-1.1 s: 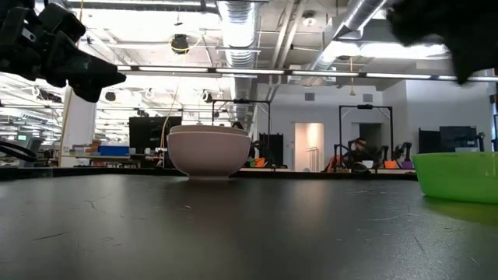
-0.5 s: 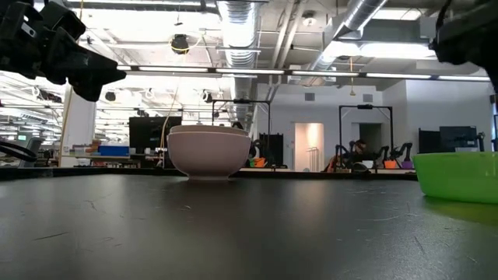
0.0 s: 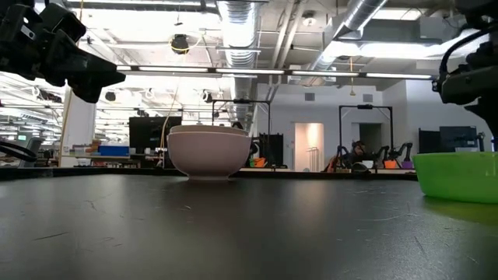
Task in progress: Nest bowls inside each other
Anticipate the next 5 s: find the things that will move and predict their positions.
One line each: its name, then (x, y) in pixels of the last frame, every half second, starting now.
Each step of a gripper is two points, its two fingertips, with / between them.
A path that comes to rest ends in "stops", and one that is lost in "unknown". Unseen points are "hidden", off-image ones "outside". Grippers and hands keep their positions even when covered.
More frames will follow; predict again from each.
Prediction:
green plastic bowl: (482, 177) (481, 178) (336, 111) (230, 82) (201, 107) (203, 122) (205, 127) (206, 132) stops
left gripper: (125, 77)/(123, 79) (125, 78)/(123, 79) (125, 79)/(122, 81) (124, 84)/(121, 85) (122, 89)/(120, 91) stops
right gripper: (496, 159)/(496, 165) (496, 163)/(496, 166) (359, 106)/(362, 109) (255, 84)/(258, 86) (223, 110)/(226, 112) (225, 124)/(228, 126) (227, 127)/(232, 128) (227, 124)/(234, 126) (239, 101)/(245, 104) (267, 57)/(272, 60) (294, 26)/(297, 29)

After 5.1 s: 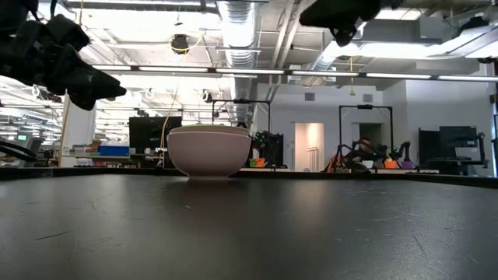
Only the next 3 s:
right gripper: (300, 19)/(302, 23) (342, 51)/(345, 54) (378, 84)/(380, 86) (378, 89)/(380, 91) (377, 93)/(380, 96) stops

